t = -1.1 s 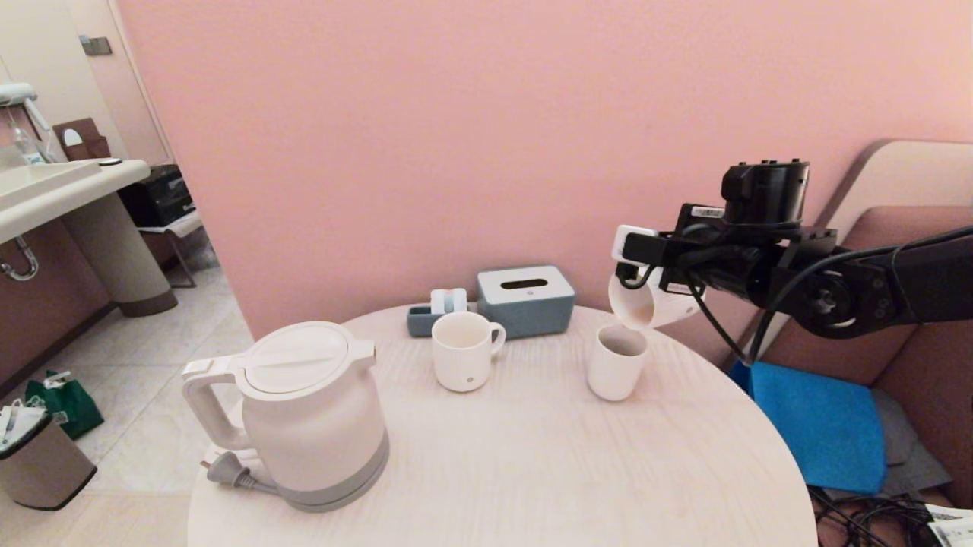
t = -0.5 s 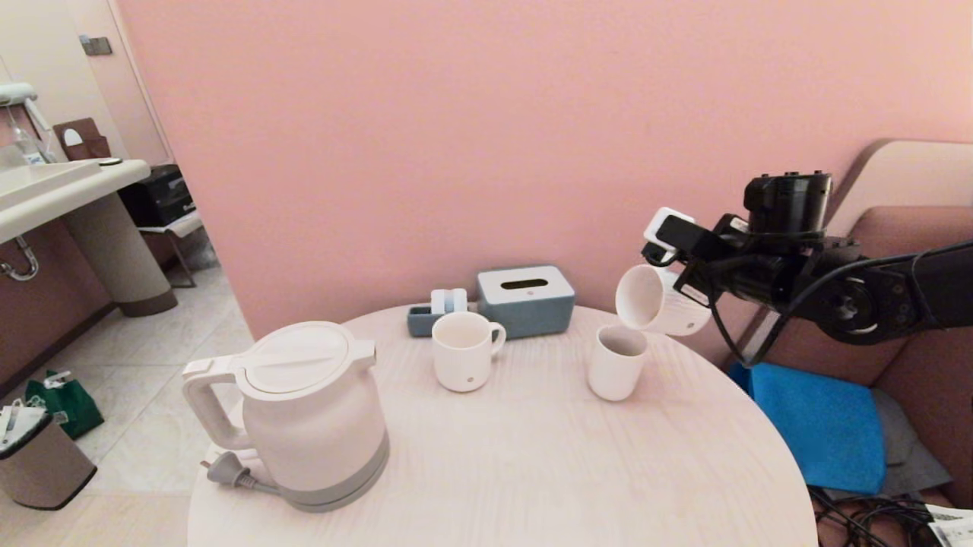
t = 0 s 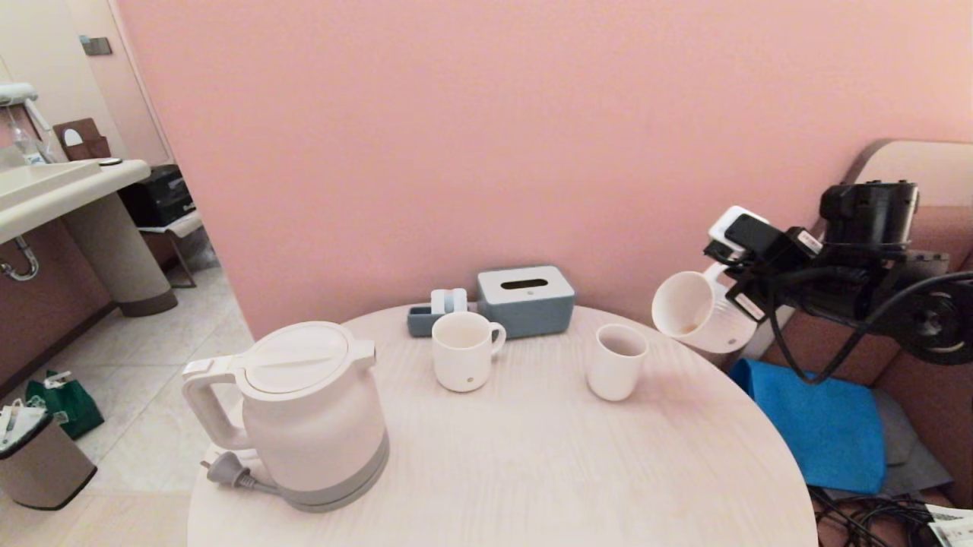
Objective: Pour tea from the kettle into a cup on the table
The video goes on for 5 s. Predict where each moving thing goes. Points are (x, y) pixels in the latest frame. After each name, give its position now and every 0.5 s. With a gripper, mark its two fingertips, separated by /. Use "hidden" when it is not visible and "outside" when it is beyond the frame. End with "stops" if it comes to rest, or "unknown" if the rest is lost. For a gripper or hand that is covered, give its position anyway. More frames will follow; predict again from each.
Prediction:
white mug with handle: (704, 310) (728, 370) (711, 398) (693, 406) (681, 436) (673, 440) (667, 444) (667, 444) (658, 443) (670, 439) (670, 439)
robot's right gripper: (734, 261)/(737, 258) (763, 320)/(766, 318) (752, 361)/(756, 361) (728, 377)/(732, 376) (721, 410)/(724, 410) (710, 426)/(713, 426) (708, 419)/(711, 419) (695, 421)/(720, 421) (692, 426)/(743, 425) (723, 415)/(788, 412) (736, 425)/(809, 417)

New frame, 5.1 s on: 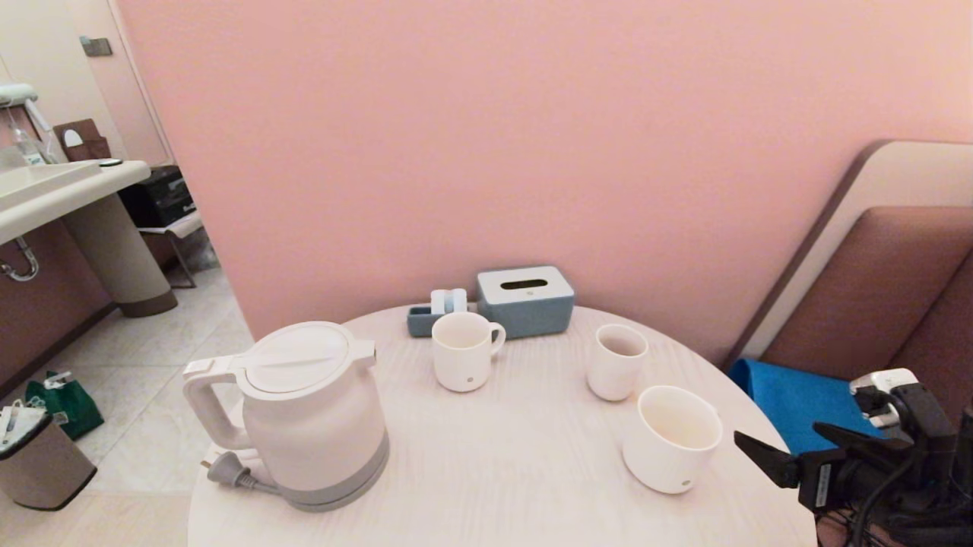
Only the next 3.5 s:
robot's right gripper: (743, 427)/(818, 418) (846, 391)/(957, 389) outside outside outside outside outside outside

